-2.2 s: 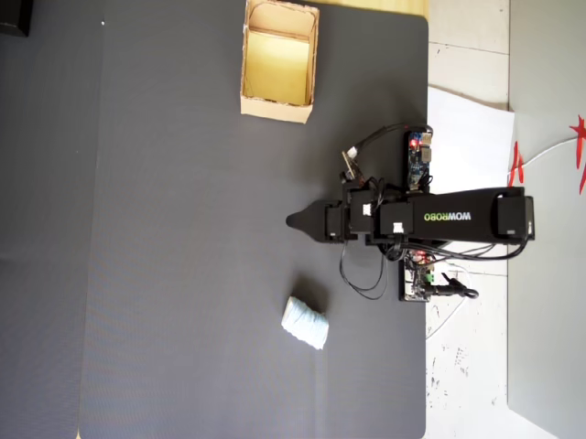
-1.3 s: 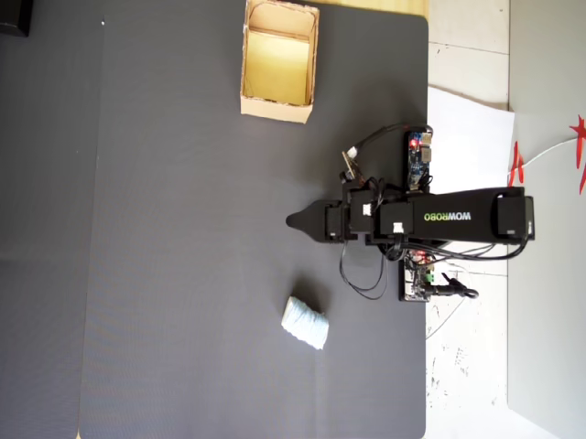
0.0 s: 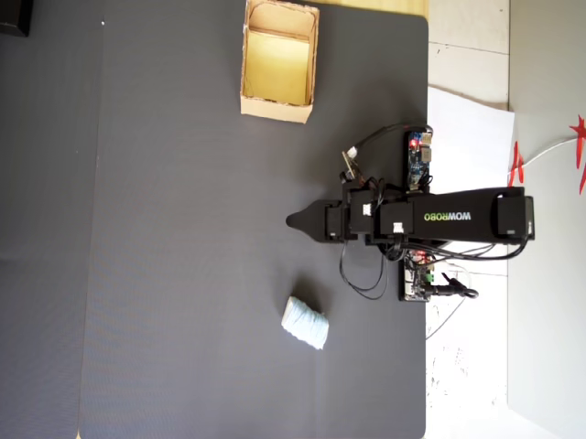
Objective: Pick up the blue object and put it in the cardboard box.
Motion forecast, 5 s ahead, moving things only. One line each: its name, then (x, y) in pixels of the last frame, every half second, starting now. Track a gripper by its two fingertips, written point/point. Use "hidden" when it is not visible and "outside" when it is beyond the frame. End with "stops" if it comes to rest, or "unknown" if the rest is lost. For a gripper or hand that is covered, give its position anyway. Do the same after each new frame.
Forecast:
light blue yarn spool: (305, 323) (305, 323) (305, 323) (305, 323) (305, 323) (305, 323) (305, 323) (305, 323) (306, 323) (300, 318) (288, 292)
black robot gripper: (287, 220)/(292, 221) (287, 220)/(292, 221) (287, 220)/(292, 221) (291, 260)/(296, 260) (300, 294)/(305, 292) (305, 313)/(316, 302) (298, 333)/(317, 308) (297, 335)/(316, 311) (298, 333)/(314, 313) (289, 329)/(307, 310) (274, 303)/(296, 289)

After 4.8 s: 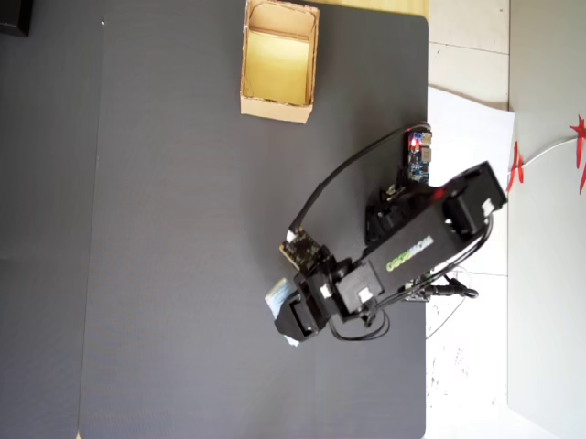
light blue yarn spool: (290, 312) (285, 263) (281, 208) (285, 80) (291, 57) (283, 56) (277, 54) stops
black robot gripper: (277, 324)/(298, 306) (270, 272)/(293, 262) (266, 207)/(290, 209) (276, 63)/(292, 92) (282, 37)/(294, 76) (281, 30)/(288, 76) (276, 62)/(287, 101) (271, 142)/(291, 161) (270, 208)/(294, 211) (284, 217)/(292, 218) (287, 219)/(292, 219)

